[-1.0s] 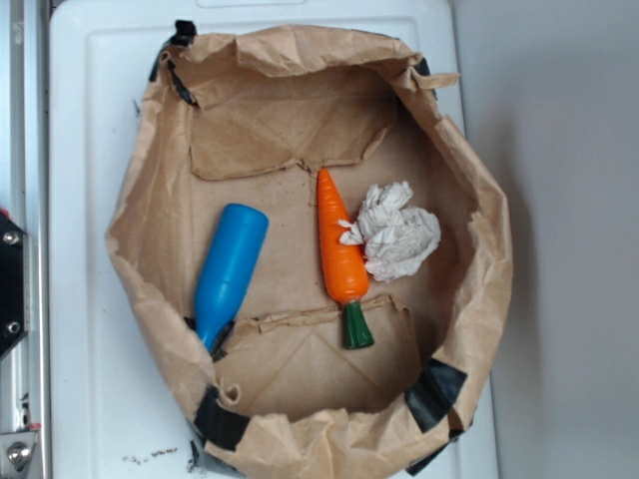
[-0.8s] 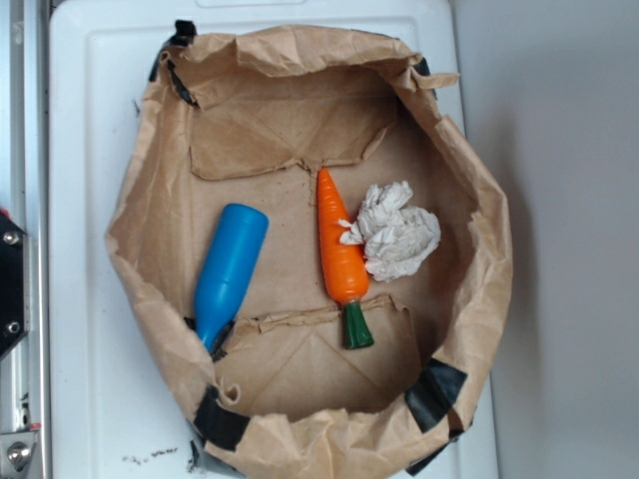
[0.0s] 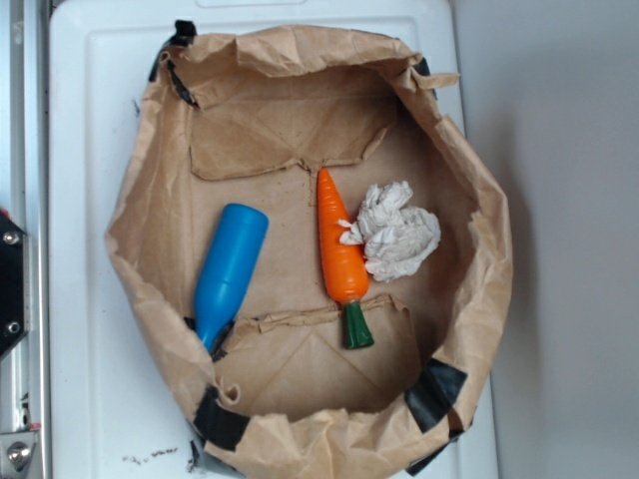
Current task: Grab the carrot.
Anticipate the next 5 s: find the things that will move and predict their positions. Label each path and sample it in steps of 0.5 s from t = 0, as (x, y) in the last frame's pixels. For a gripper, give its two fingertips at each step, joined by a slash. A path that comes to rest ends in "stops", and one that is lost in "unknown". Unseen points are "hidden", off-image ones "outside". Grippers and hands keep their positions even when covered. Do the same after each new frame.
black robot gripper: outside outside outside outside outside outside (284, 334)/(282, 195) (294, 328)/(285, 190) (336, 294)/(292, 165) (421, 268)/(356, 163) (439, 271)/(379, 180)

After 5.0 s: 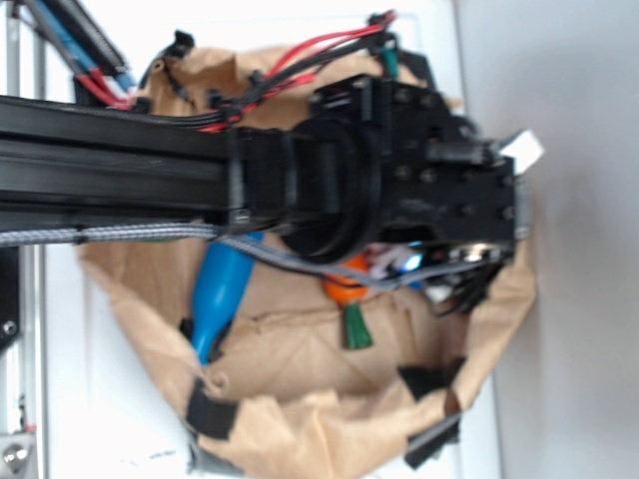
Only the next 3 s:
orange toy carrot: (342, 257) (342, 257) (342, 257) (342, 257) (342, 257) (335, 245) (328, 233)
blue plastic bottle: (228, 273) (228, 273) (228, 273) (228, 273) (228, 273) (220, 271) (213, 268)
black robot gripper: (439, 271)/(379, 180) (399, 284)/(343, 160) (386, 282)/(319, 165) (395, 283)/(313, 187) (409, 272)/(327, 200) (389, 261)/(323, 200) (369, 249)/(318, 200)

